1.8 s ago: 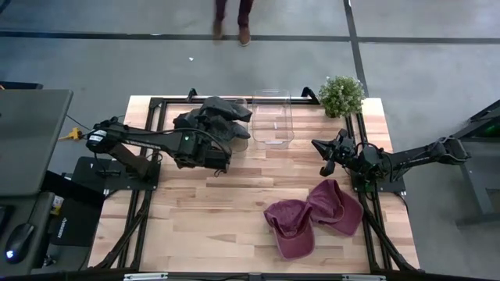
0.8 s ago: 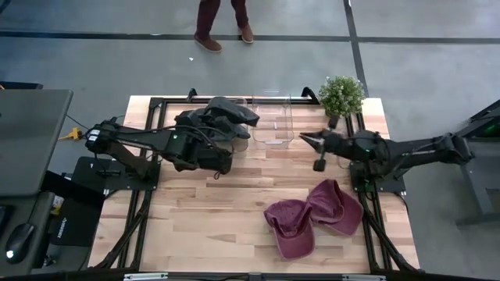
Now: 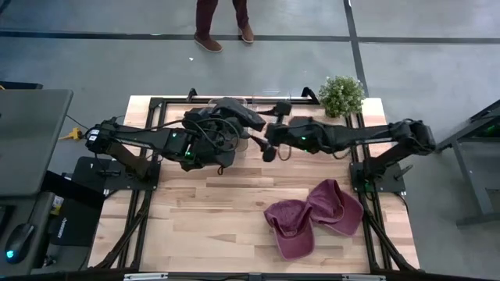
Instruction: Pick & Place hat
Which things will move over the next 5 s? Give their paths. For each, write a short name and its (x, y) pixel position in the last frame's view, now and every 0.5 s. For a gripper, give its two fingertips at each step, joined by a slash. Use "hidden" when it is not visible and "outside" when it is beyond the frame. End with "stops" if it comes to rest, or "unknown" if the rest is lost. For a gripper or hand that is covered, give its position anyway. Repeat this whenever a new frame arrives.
dark gray cap: (235, 117) (236, 117) (237, 119) (238, 137) (243, 122) (237, 118) (234, 112) (232, 106) (230, 101) (225, 100) (224, 103)
robot's left gripper: (222, 103)/(222, 103) (223, 104)/(223, 104) (226, 106)/(227, 106) (227, 108)/(241, 112) (226, 108)/(240, 112) (222, 112)/(236, 118) (223, 115)/(236, 122) (226, 118)/(238, 128) (230, 118)/(242, 129) (231, 111)/(246, 119) (228, 107)/(243, 113)
robot's right gripper: (249, 133)/(256, 112) (250, 119)/(254, 106) (254, 116)/(254, 115) (256, 113)/(256, 113) (255, 99)/(255, 99) (245, 93)/(245, 93) (241, 89)/(241, 89) (240, 85)/(240, 85) (237, 78)/(237, 78) (234, 80)/(234, 80) (232, 85)/(232, 84)

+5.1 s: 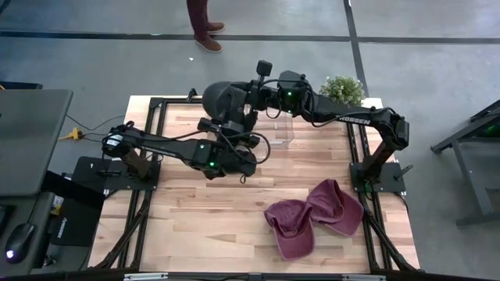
dark gray cap: (223, 103) (229, 113) (233, 118) (235, 117) (237, 114) (237, 110) (236, 105) (237, 101) (235, 98) stops
robot's left gripper: (227, 105)/(242, 111) (229, 105)/(241, 110) (234, 107)/(236, 108) (235, 108)/(235, 108) (233, 106)/(233, 106) (225, 99)/(225, 99) (230, 90)/(230, 90) (231, 86)/(231, 86) (226, 86)/(226, 86) (226, 77)/(226, 77) (228, 82)/(228, 82)
robot's right gripper: (232, 88)/(232, 88) (234, 95)/(234, 95) (238, 100)/(238, 100) (238, 102)/(239, 95) (252, 98)/(255, 81) (280, 106)/(281, 88) (287, 118)/(286, 101) (287, 118)/(286, 102) (298, 122)/(297, 106) stops

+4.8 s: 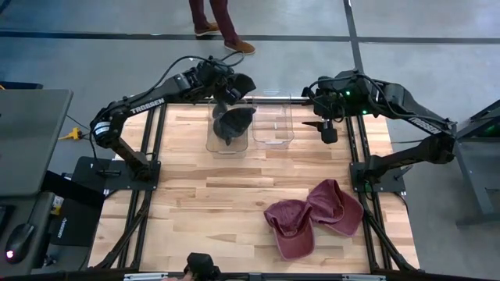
dark gray cap: (234, 91) (233, 103) (232, 115) (232, 121) (233, 123) (231, 127) (227, 131) stops
robot's left gripper: (228, 79)/(228, 79) (230, 89)/(230, 89) (229, 109)/(229, 109) (237, 121)/(237, 121) (234, 124)/(234, 124) (229, 129)/(229, 129) (224, 133)/(224, 133) (224, 130)/(227, 133) (227, 114)/(236, 123) (229, 101)/(240, 110) (223, 111)/(233, 119)

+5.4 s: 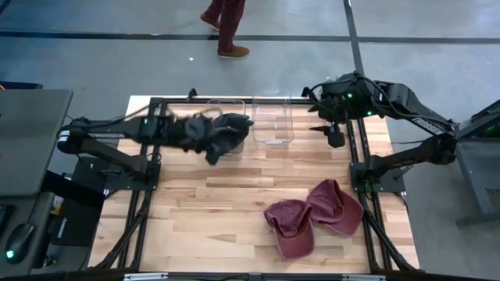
robot's left gripper: (219, 140)/(228, 149) (216, 160)/(225, 171) (218, 172)/(226, 181) (217, 171)/(225, 180) (216, 170)/(224, 179) (216, 170)/(224, 180) (215, 172)/(223, 181) stops
robot's right gripper: (308, 129)/(307, 113) (309, 143)/(307, 129) (309, 165)/(307, 152) (310, 177)/(310, 165) (321, 179)/(324, 168) (326, 180)/(331, 169) (330, 182)/(335, 172) (327, 186)/(332, 176) (332, 192)/(337, 182) (330, 192)/(335, 183) (332, 190)/(334, 187)

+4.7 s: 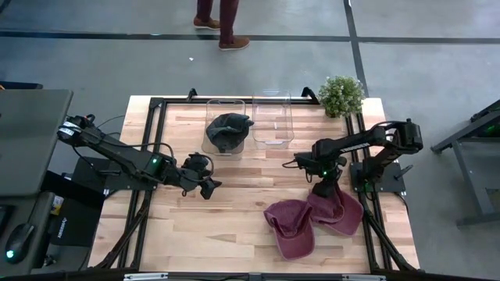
maroon cap: (335, 208) (335, 208) (334, 205) (331, 194) (327, 184) (319, 177) (315, 170) (322, 172) (330, 173) (334, 173) (327, 169)
robot's left gripper: (213, 174)/(221, 183) (211, 170)/(219, 179) (204, 166)/(211, 173) stops
robot's right gripper: (331, 192)/(335, 185) (334, 189)/(334, 188) (331, 185)/(332, 185) (331, 175)/(331, 175) (328, 168)/(328, 168) (326, 164)/(326, 164) (323, 153)/(323, 153) (325, 149)/(325, 149) (336, 156)/(336, 156) (354, 154)/(354, 154) (353, 159)/(353, 159)

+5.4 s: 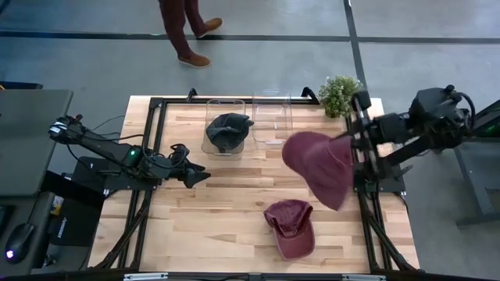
maroon cap: (320, 166) (303, 133) (287, 124) (276, 122) (272, 120) (274, 118) (276, 114) (272, 113) (271, 114) (275, 114) (275, 116)
robot's right gripper: (332, 142)/(332, 142) (316, 111)/(316, 111) (299, 100)/(299, 100) (280, 96)/(280, 96) (284, 103)/(284, 103) (286, 100)/(286, 100) (289, 96)/(289, 96) (282, 95)/(282, 95) (281, 97)/(281, 97) (289, 103)/(289, 103) (289, 105)/(289, 105)

